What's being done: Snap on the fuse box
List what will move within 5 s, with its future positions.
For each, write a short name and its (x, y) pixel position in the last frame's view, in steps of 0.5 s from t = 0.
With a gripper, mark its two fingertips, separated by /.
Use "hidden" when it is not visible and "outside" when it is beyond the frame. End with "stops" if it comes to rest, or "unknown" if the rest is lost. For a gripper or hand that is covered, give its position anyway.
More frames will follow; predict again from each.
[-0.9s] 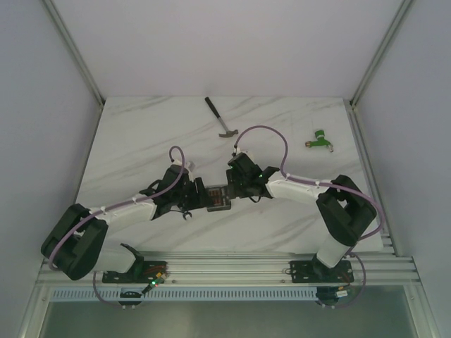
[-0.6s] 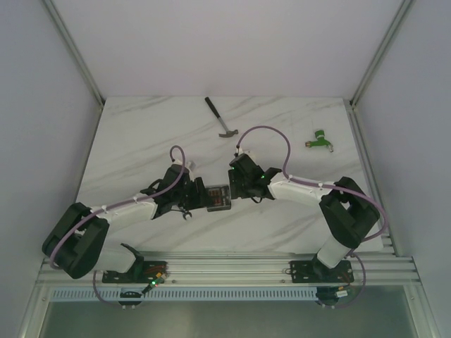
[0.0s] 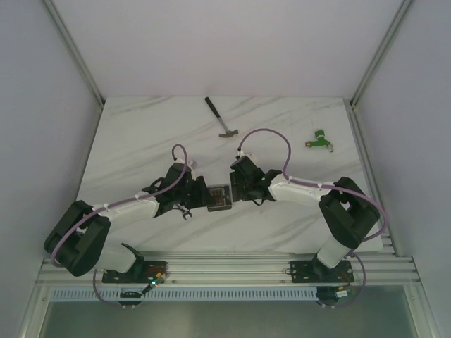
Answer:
robot's left gripper: (206, 204)/(215, 202) (205, 205)/(214, 203) (205, 205)/(214, 203) (205, 205)/(212, 203) (206, 207)/(212, 205) (207, 207)/(211, 206) (203, 207)/(211, 205) (202, 187)/(210, 185) (205, 191)/(210, 189) (206, 190)/(210, 189) (216, 186)/(222, 184)
robot's right gripper: (235, 197)/(248, 195) (232, 197)/(245, 195) (232, 197)/(246, 195) (232, 198)/(242, 198) (227, 201)/(233, 201) (228, 202)/(231, 202) (228, 201)/(232, 201) (227, 183)/(233, 183) (224, 188)/(229, 189) (225, 188)/(229, 188) (234, 189)/(238, 190)

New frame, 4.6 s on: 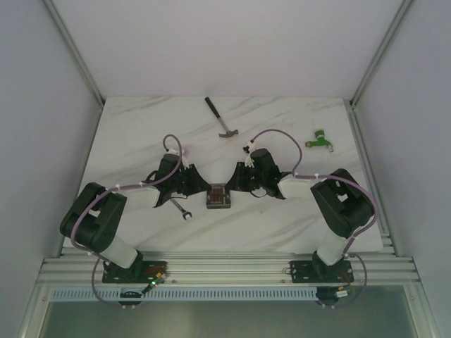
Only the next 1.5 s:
robot's left gripper: (207, 190)/(211, 188) (220, 181)/(228, 180) (202, 160)/(221, 158) (118, 179)/(138, 166)
robot's right gripper: (226, 188)/(230, 188) (234, 194)/(239, 194) (256, 170)/(270, 171) (298, 163)/(321, 166)

